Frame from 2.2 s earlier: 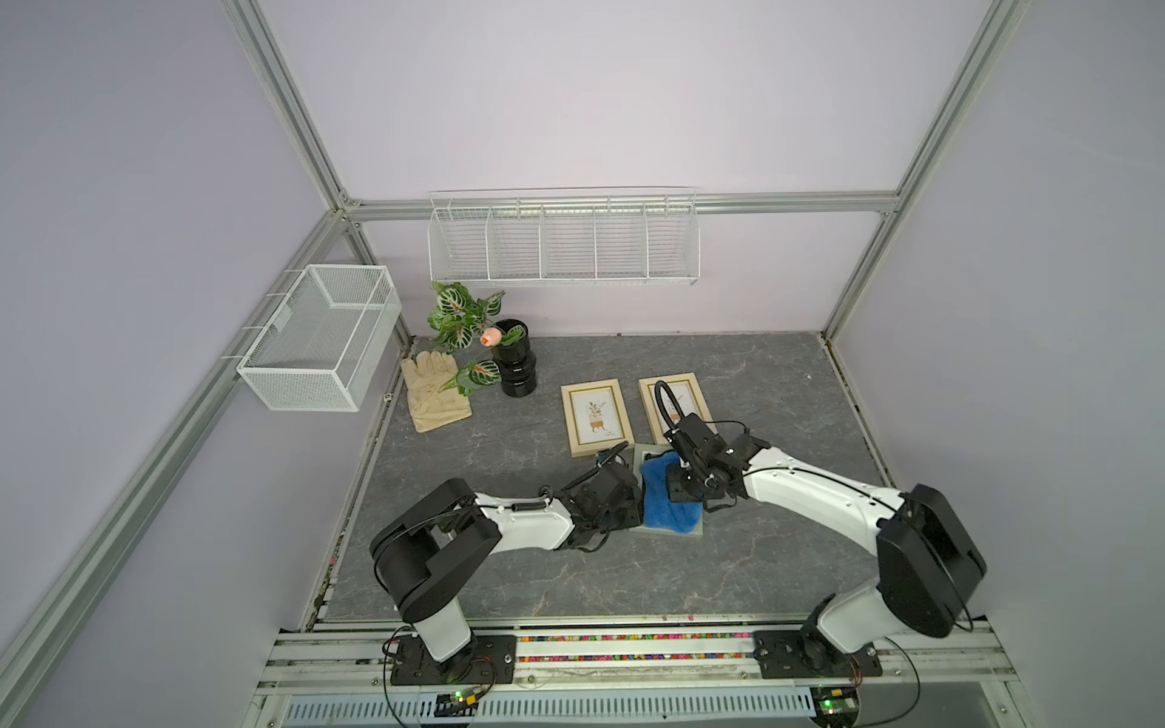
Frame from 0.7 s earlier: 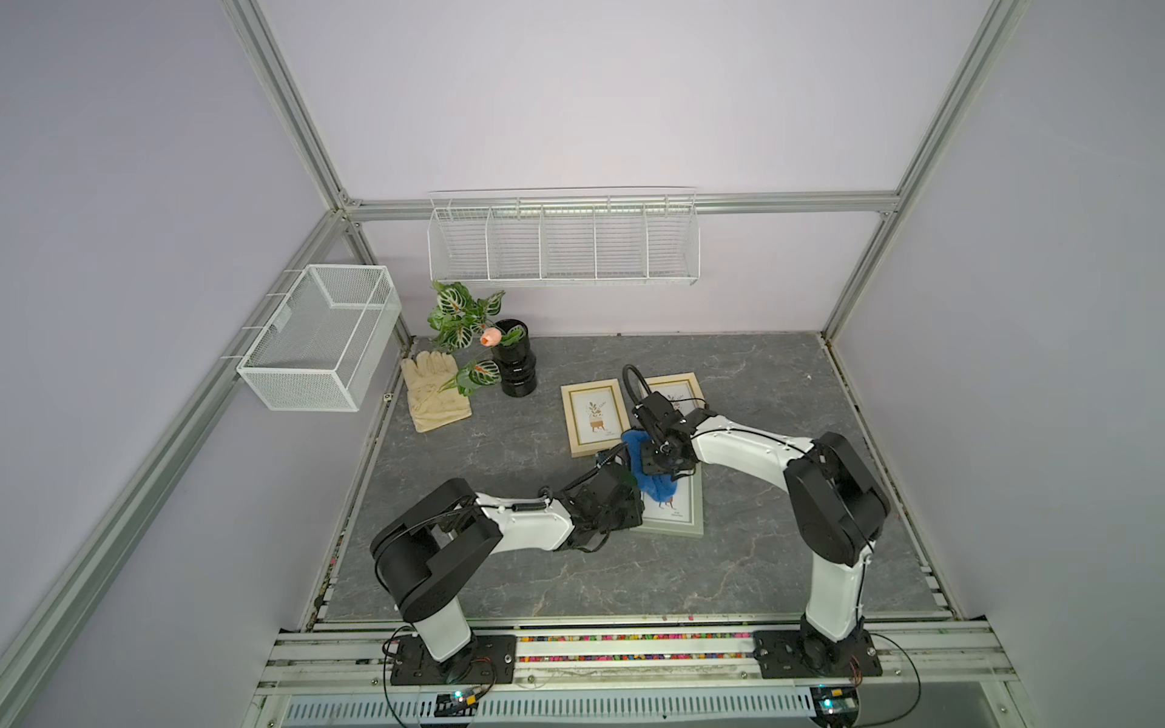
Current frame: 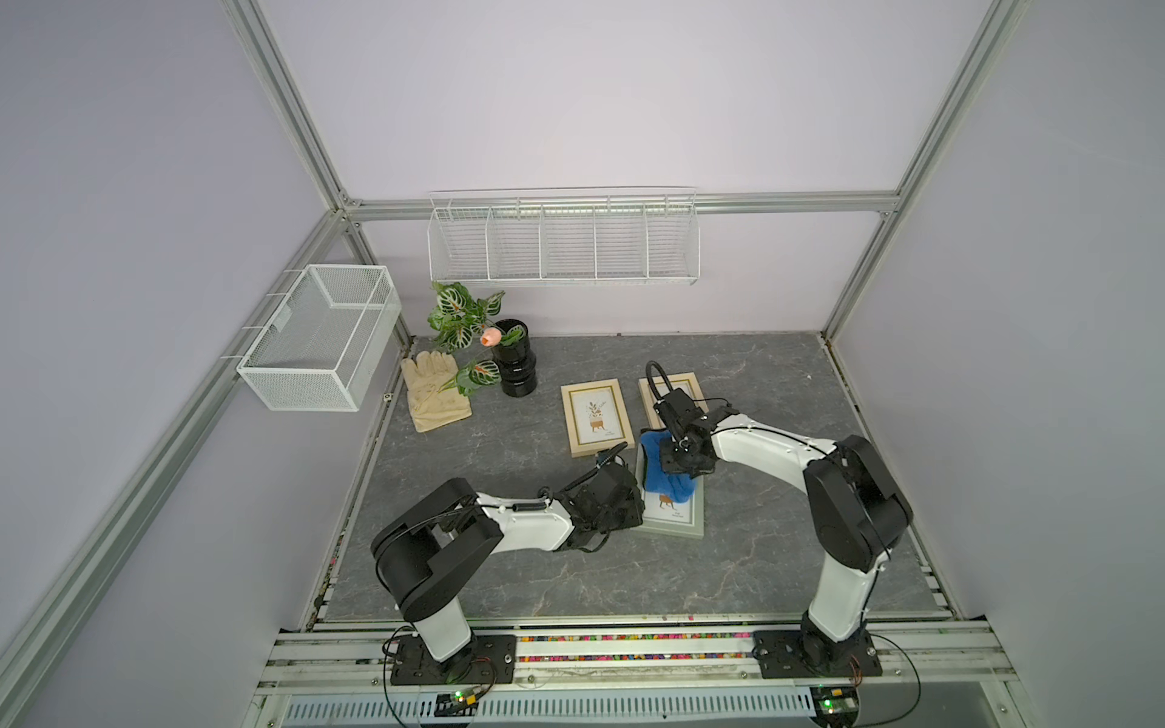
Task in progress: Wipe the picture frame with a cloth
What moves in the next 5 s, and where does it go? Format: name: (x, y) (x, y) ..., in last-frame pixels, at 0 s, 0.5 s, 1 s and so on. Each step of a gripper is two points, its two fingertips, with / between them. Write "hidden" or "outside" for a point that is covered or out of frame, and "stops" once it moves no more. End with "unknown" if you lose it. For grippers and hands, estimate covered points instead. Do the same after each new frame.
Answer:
blue cloth: (666, 466) (682, 487) (682, 484) (687, 507) (690, 511) (685, 515) (669, 513) (686, 488) (687, 481) (714, 484) (702, 495)
grey-green picture frame: (670, 490) (672, 491) (672, 490) (672, 490) (673, 490) (672, 490) (673, 490) (674, 491) (679, 500) (673, 521) (648, 539)
robot's left gripper: (628, 515)/(640, 513) (629, 515)/(640, 513) (629, 515)/(640, 513) (629, 515)/(640, 513) (629, 515)/(640, 513) (629, 515)/(640, 513) (631, 516)/(642, 514) (632, 517)/(643, 515) (638, 528)/(649, 526) (625, 550)/(644, 549) (587, 528)/(622, 529)
robot's right gripper: (673, 462)/(676, 462) (691, 496)/(695, 496) (688, 476)/(691, 476) (680, 503)/(683, 503) (697, 509)/(700, 509) (686, 514)/(689, 514) (671, 509)/(674, 509) (684, 477)/(688, 477) (697, 480)/(701, 480) (719, 472)/(723, 472) (708, 494)/(711, 494)

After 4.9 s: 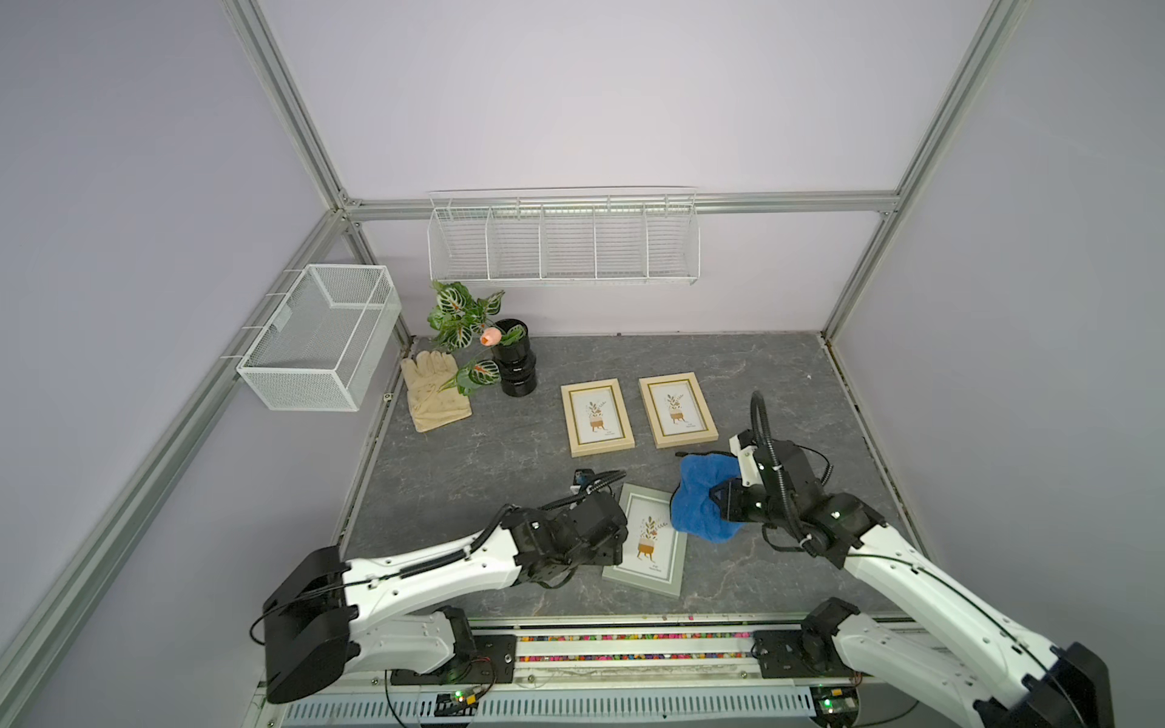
blue cloth: (704, 495) (686, 497) (673, 484) (666, 490) (630, 473) (630, 486) (630, 498) (642, 500) (637, 490) (634, 484) (635, 480)
robot's left gripper: (585, 538)/(620, 538) (627, 511)/(658, 518) (652, 503)/(682, 516) (660, 507)/(675, 513) (628, 491)/(635, 492) (598, 509)/(604, 510) (609, 517)/(616, 518) (636, 519)/(642, 520) (635, 503)/(640, 502) (649, 492)/(654, 491) (645, 487)/(651, 487)
robot's right gripper: (710, 492)/(713, 493) (688, 495)/(691, 496) (669, 486)/(671, 486) (653, 488)/(655, 488) (654, 488)/(683, 493) (684, 528)/(724, 533) (665, 541)/(693, 545) (668, 532)/(678, 533) (667, 524)/(677, 524) (666, 517)/(676, 517) (664, 514)/(674, 514)

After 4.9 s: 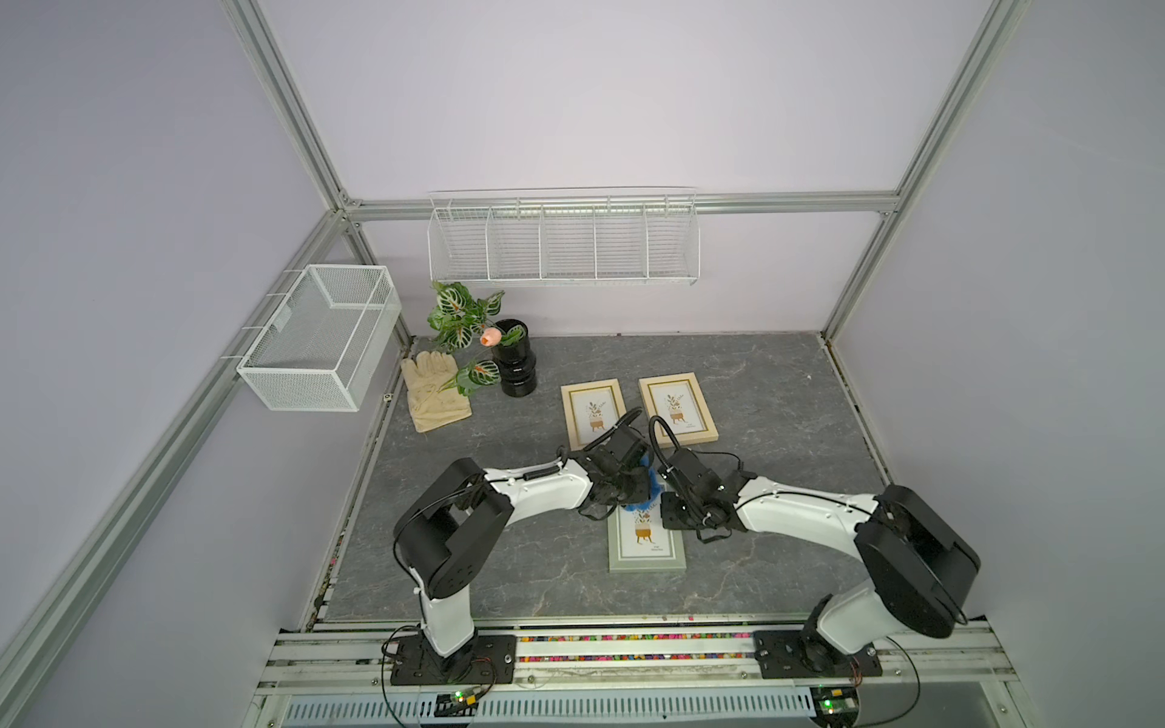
blue cloth: (641, 480) (619, 479) (617, 476) (624, 501) (626, 521) (632, 532) (634, 531) (648, 531) (590, 518) (605, 508) (622, 496)
robot's left gripper: (638, 489)/(644, 489) (617, 482)/(623, 481) (610, 508)/(616, 507) (619, 511)/(626, 511) (620, 527)/(627, 526) (620, 549)/(627, 549) (641, 550)/(647, 551) (639, 551)/(646, 552) (578, 542)/(584, 542) (631, 514)/(637, 514) (598, 512)/(604, 512)

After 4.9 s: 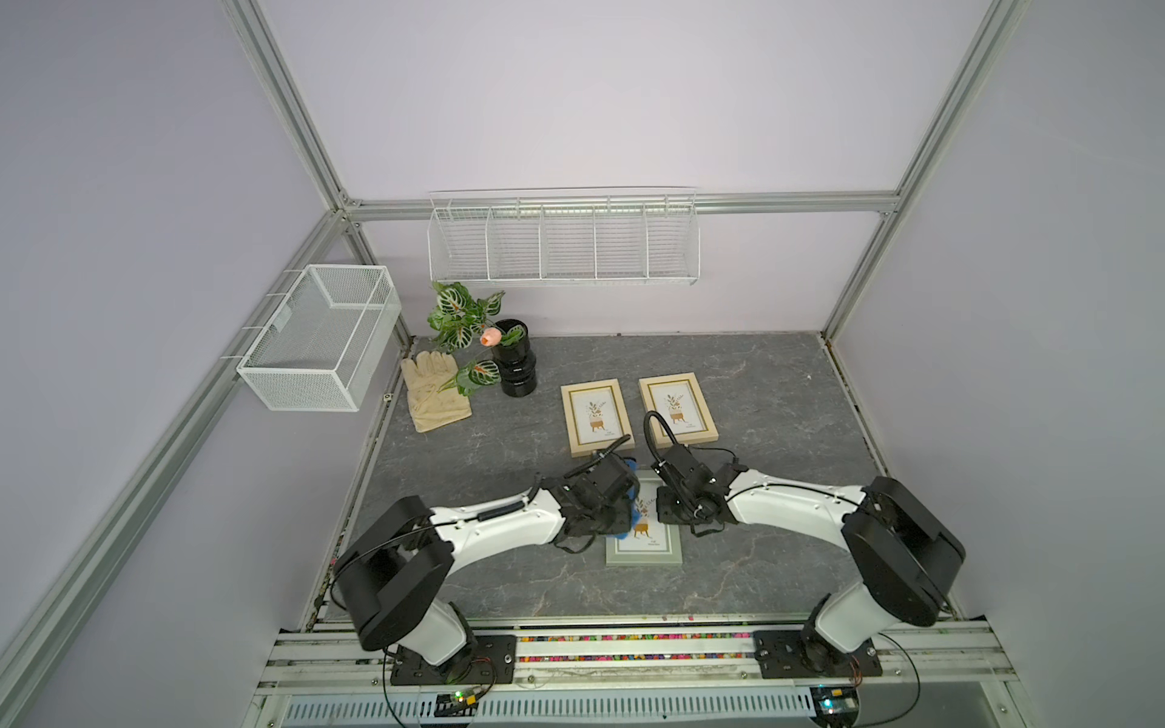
blue cloth: (623, 500) (617, 466) (621, 469) (636, 471) (634, 488) (627, 497) (629, 517) (631, 503) (634, 503) (642, 530) (645, 532)
robot's left gripper: (615, 517)/(621, 516) (610, 485)/(616, 484) (642, 480)/(647, 479) (648, 481)/(654, 481) (618, 480)/(623, 479) (623, 523)/(629, 523) (624, 527)/(630, 527) (630, 524)/(636, 524) (630, 524)/(636, 523) (642, 557)/(648, 558) (626, 549)/(632, 550)

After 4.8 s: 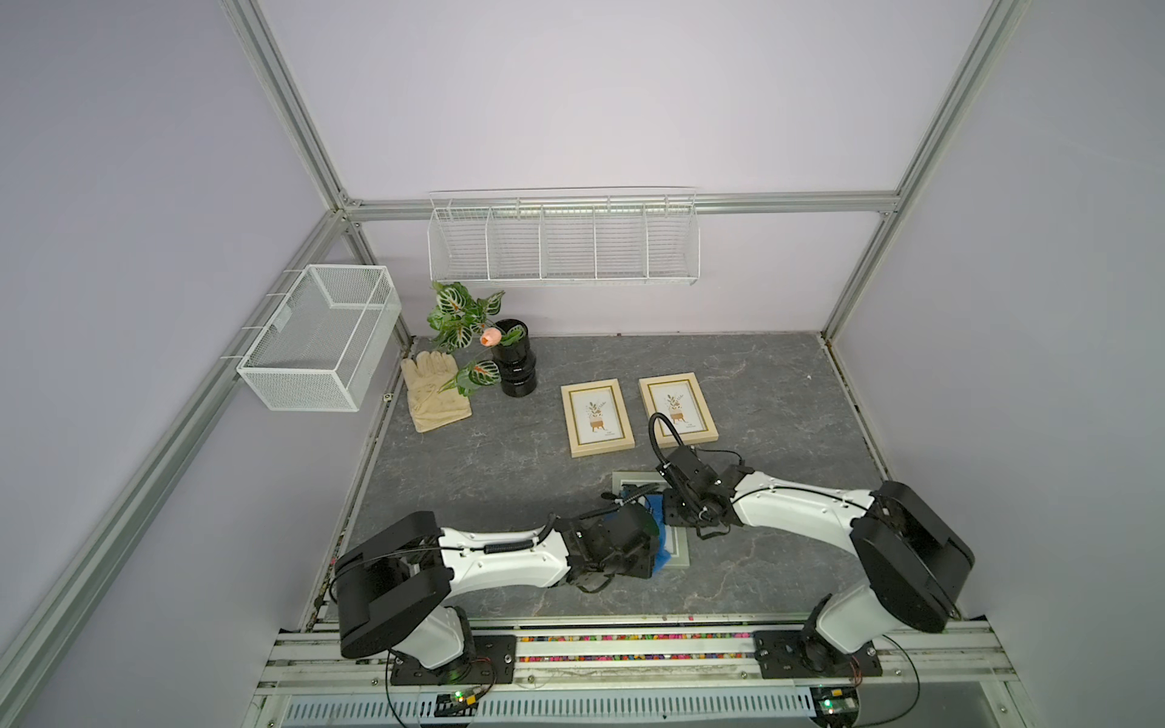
blue cloth: (650, 535) (637, 528) (635, 513) (647, 486) (651, 479) (644, 474) (630, 473) (638, 492) (646, 511) (639, 517) (637, 519)
robot's left gripper: (643, 553)/(649, 554) (652, 554)/(658, 555) (622, 544)/(628, 545) (636, 491)/(641, 491) (639, 489)/(645, 488) (650, 487)/(656, 487) (637, 482)/(643, 481) (625, 479)/(631, 478) (639, 527)/(645, 527) (632, 536)/(638, 537) (629, 538)/(635, 538)

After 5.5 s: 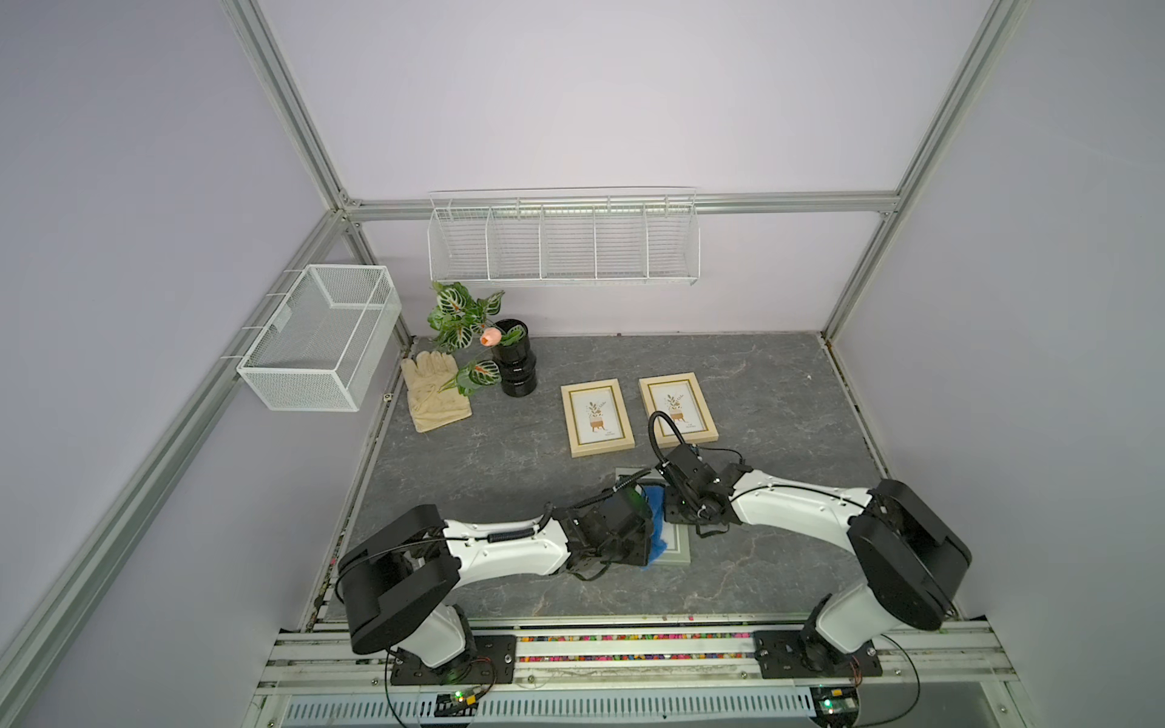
blue cloth: (648, 524) (639, 527) (621, 522) (631, 514) (640, 506) (635, 480) (633, 500) (644, 477) (634, 489) (623, 502) (597, 484)
grey-green picture frame: (652, 517) (651, 516) (647, 513) (644, 511) (640, 509) (639, 508) (639, 508) (639, 508) (638, 507) (637, 506) (630, 491)
robot's left gripper: (641, 545)/(647, 546) (638, 548)/(644, 548) (602, 544)/(608, 544) (636, 508)/(642, 507) (640, 492)/(645, 491) (636, 499)/(641, 498) (630, 521)/(635, 520) (648, 496)/(653, 495) (628, 506)/(634, 504) (627, 522)/(633, 521) (596, 496)/(601, 496)
robot's right gripper: (672, 508)/(682, 509) (672, 508)/(682, 509) (668, 504)/(678, 505) (660, 502)/(670, 502) (658, 502)/(668, 503) (658, 502)/(668, 502) (659, 502)/(668, 502) (658, 502)/(668, 503) (658, 503)/(668, 504) (659, 502)/(669, 503) (644, 480)/(660, 481)

